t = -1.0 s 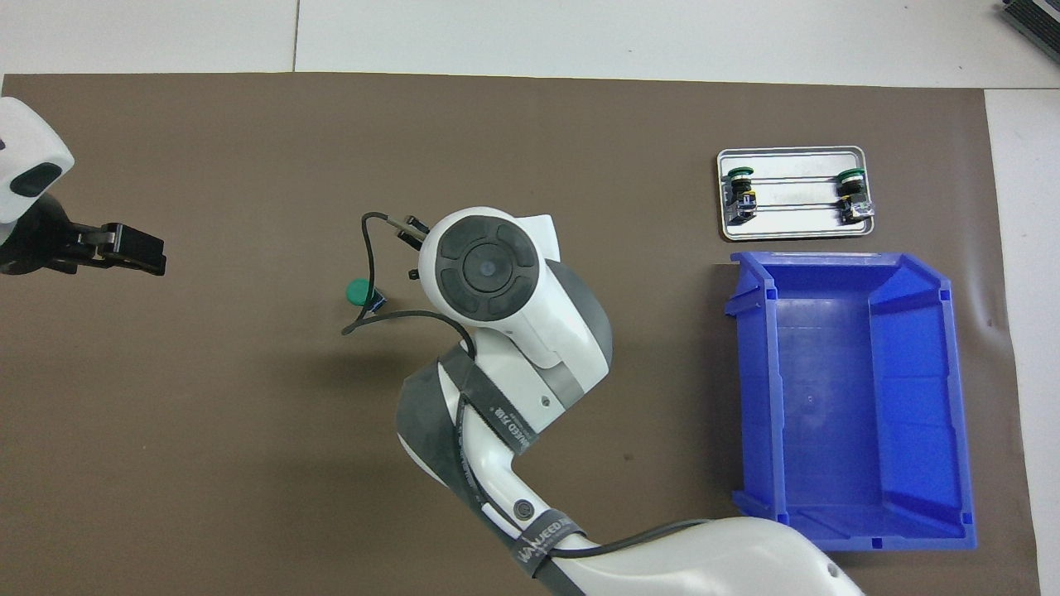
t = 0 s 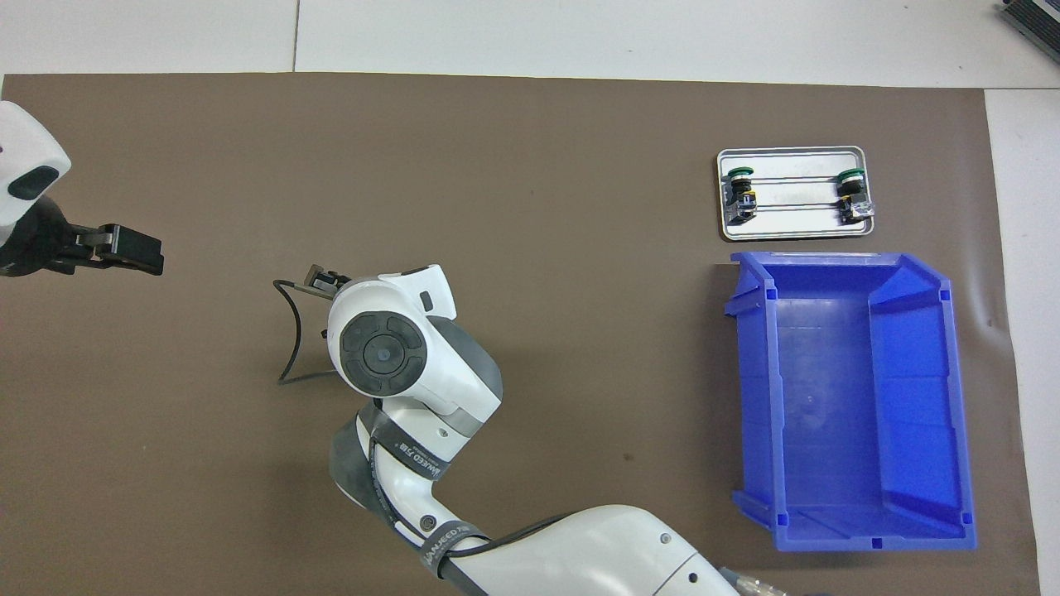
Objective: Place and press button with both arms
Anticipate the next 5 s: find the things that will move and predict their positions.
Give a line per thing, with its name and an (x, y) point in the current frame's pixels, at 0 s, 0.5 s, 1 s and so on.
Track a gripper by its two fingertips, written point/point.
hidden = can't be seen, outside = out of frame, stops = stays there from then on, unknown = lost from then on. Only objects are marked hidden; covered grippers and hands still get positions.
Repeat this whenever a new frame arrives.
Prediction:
green push button: hidden (364, 295) hidden hidden hidden hidden (659, 203) (835, 272) (840, 320) (835, 323) (830, 326)
robot's left gripper: (153, 263)/(70, 264) (146, 237)/(61, 237) (151, 237)/(67, 237) (146, 293)/(63, 294) (117, 271)/(31, 275) (92, 241)/(1, 246) (75, 249)/outside (51, 234)/outside (68, 256)/outside stops
robot's right gripper: (394, 306)/(336, 280) (391, 307)/(341, 287) (382, 299)/(341, 285) (377, 293)/(349, 285) (382, 284)/(356, 276) (463, 193)/(434, 182) (673, 178)/(642, 170) (874, 266)/(847, 266) (853, 319)/(832, 324) (840, 324)/(820, 329) (867, 298)/(815, 305)

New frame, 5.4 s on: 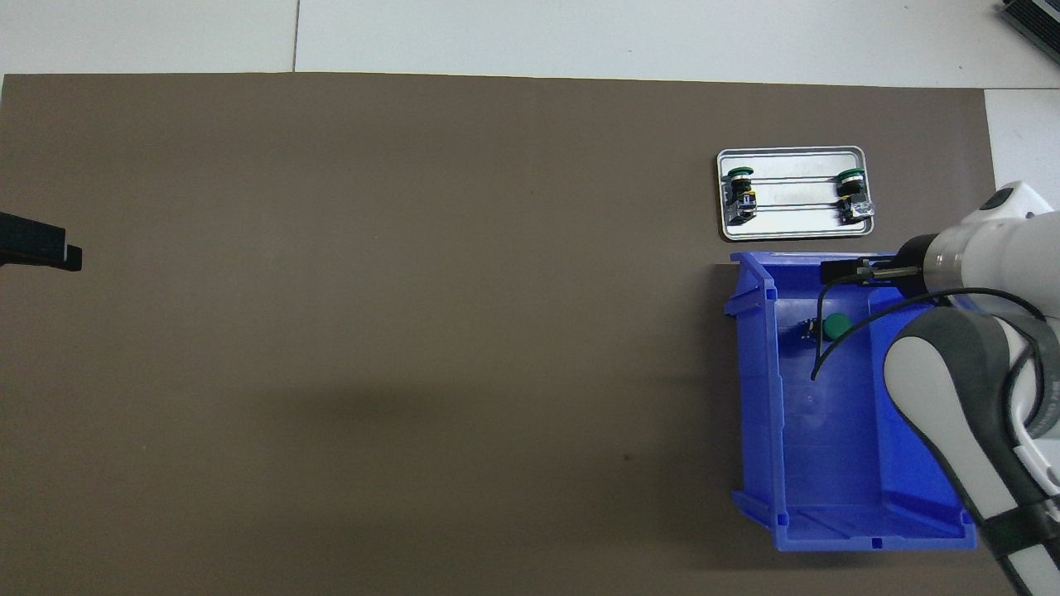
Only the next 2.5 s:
robot's right gripper: (893, 272)/(826, 273) (954, 259)/(868, 254) (1035, 284)/(936, 275) (1019, 296)/(925, 288) (1039, 296)/(944, 290) (1039, 296)/(943, 291)

